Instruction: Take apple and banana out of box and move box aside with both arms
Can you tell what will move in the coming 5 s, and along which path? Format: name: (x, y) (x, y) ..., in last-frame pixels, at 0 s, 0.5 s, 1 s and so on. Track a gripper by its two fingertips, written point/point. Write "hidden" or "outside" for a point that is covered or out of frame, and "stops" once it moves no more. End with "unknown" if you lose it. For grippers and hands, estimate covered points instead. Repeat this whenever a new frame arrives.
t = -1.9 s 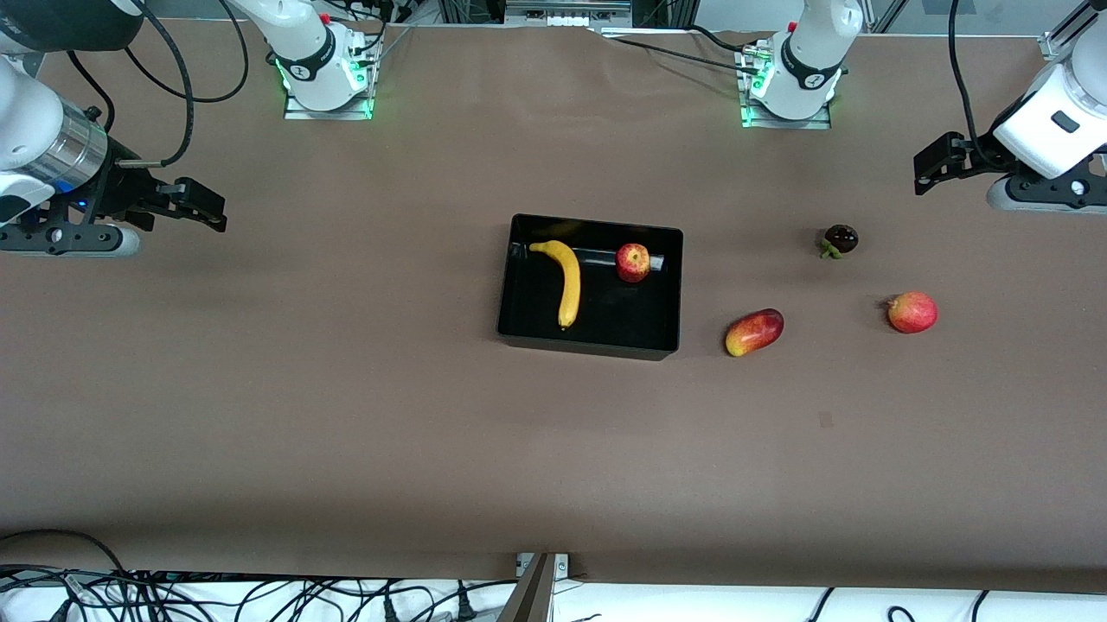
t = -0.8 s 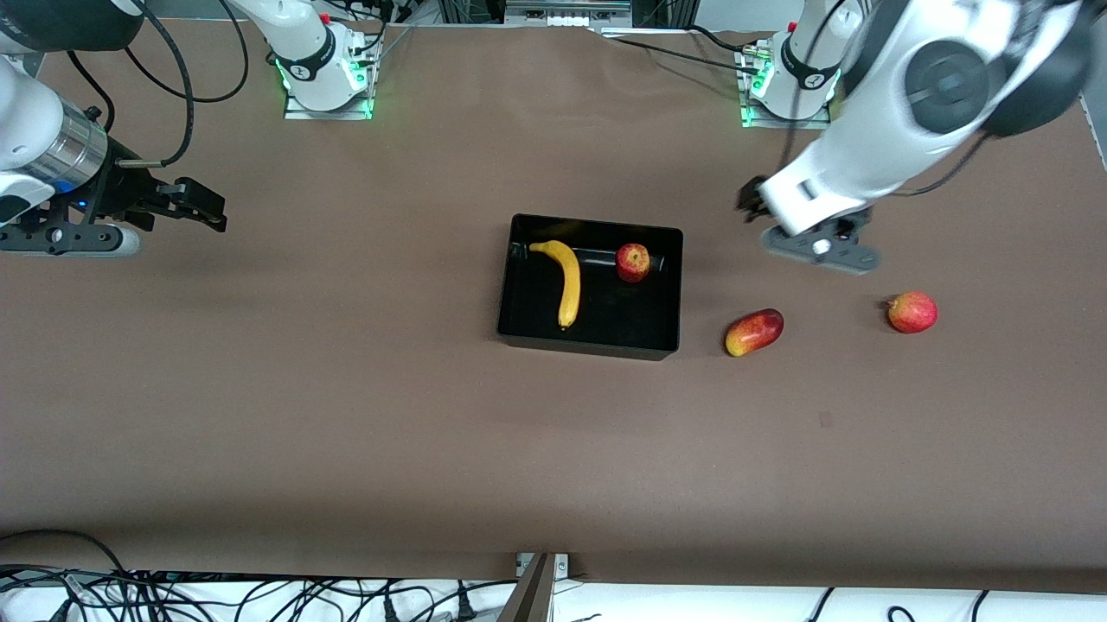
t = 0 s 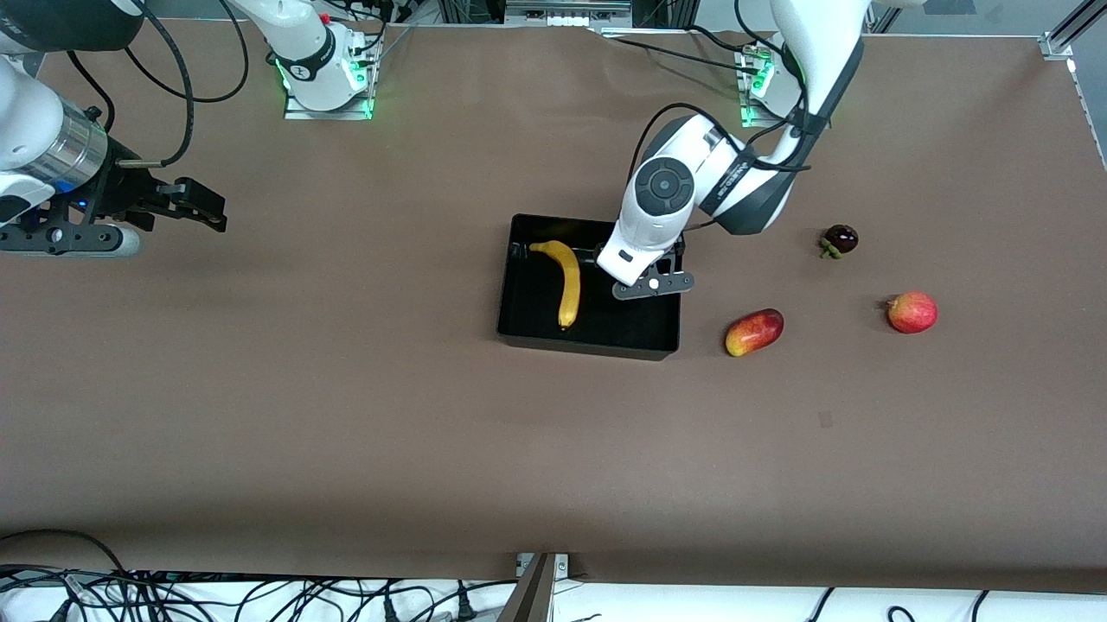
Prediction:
robot's left gripper: (611, 264)/(658, 257) (615, 265)/(659, 260) (615, 271)/(651, 267) (628, 271)/(660, 266) (701, 246)/(737, 247) (734, 239)/(766, 246) (734, 238)/(763, 247) (728, 244)/(762, 255) (727, 236)/(776, 251) (628, 243)/(678, 256) (554, 268)/(599, 274)

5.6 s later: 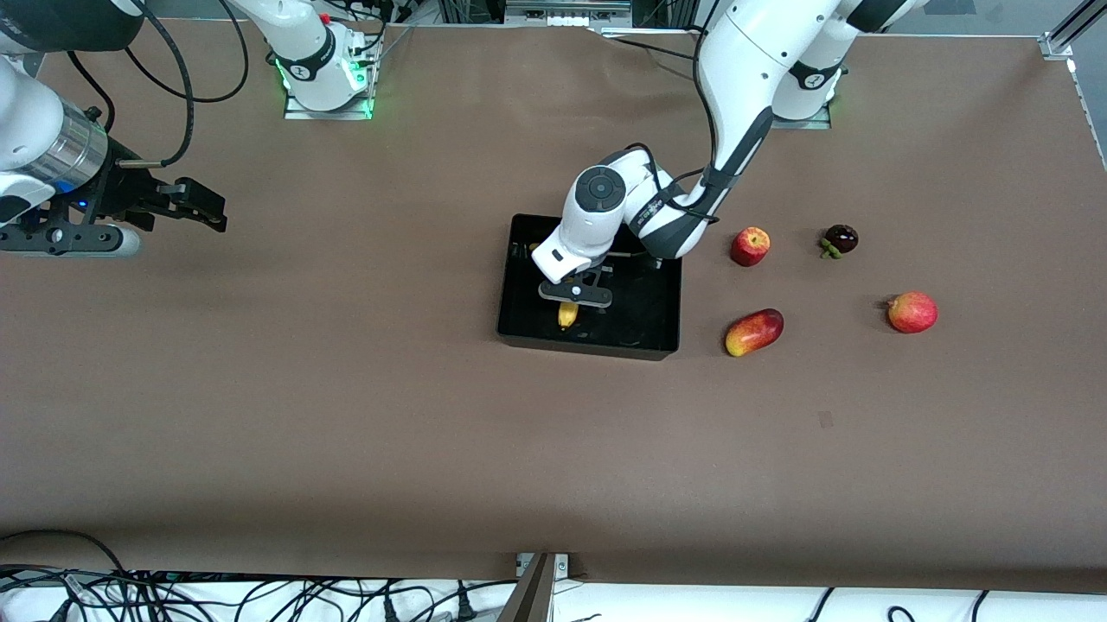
yellow banana: (564, 280) (565, 282) (596, 268) (720, 273) (824, 283) (838, 301) (823, 309) stops
robot's left gripper: (552, 283)/(585, 288) (564, 292)/(580, 294) (598, 274)/(617, 273) (719, 283)/(739, 287) (831, 295)/(848, 304) (826, 314)/(840, 324) (812, 321)/(825, 330) (816, 322)/(840, 336) (835, 304)/(881, 327) (871, 241)/(933, 261) (910, 200)/(983, 210)

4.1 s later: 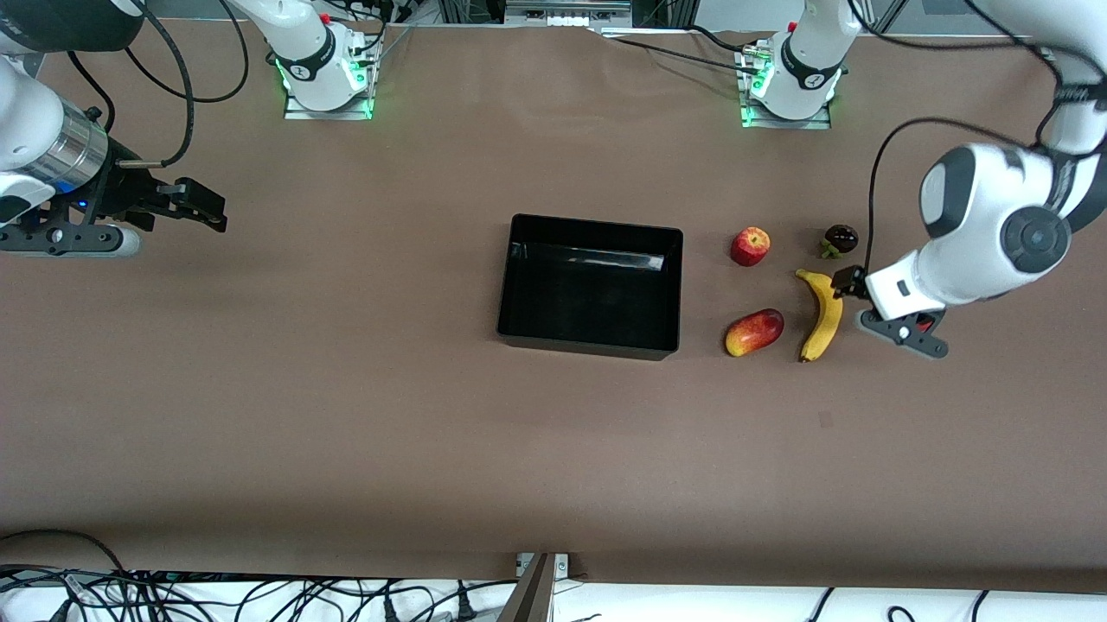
black box: (590, 287) (590, 287) (590, 287) (590, 287) (590, 287) (590, 287) (590, 287) (590, 287) (585, 293) (579, 299) (504, 315)
robot's left gripper: (838, 294)/(887, 314) (889, 231)/(955, 250) (913, 188)/(988, 196) (917, 190)/(991, 195) (919, 190)/(993, 195) (908, 193)/(980, 194) (900, 194)/(971, 196) (897, 200)/(967, 202) (903, 199)/(974, 202) (906, 198)/(978, 201) (888, 213)/(958, 217)
robot's right gripper: (155, 225)/(221, 226) (155, 225)/(221, 226) (155, 225)/(221, 226) (155, 225)/(221, 226) (156, 225)/(221, 226) (158, 240)/(224, 240) (287, 272)/(343, 264) (458, 276)/(508, 279) (499, 273)/(531, 278) (504, 279)/(507, 279) (412, 311)/(414, 311)

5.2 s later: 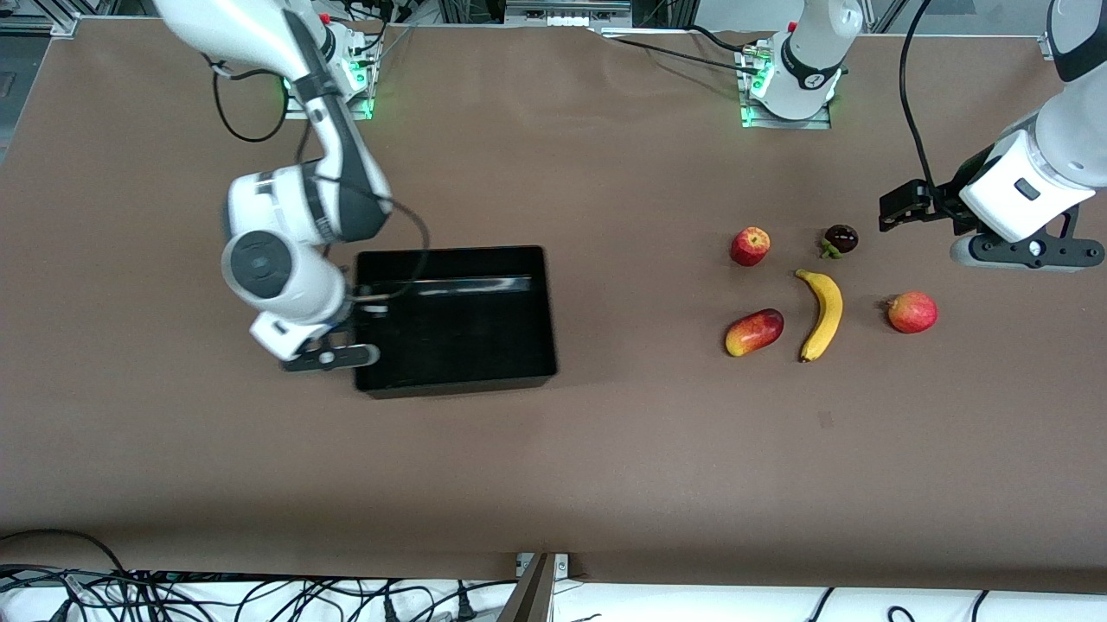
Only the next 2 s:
black box: (455, 321) (348, 321) (333, 316) stops
robot's right gripper: (361, 322)/(363, 322) (259, 326)/(262, 326) (251, 321)/(253, 321) (240, 323)/(258, 322) (186, 310)/(242, 303)

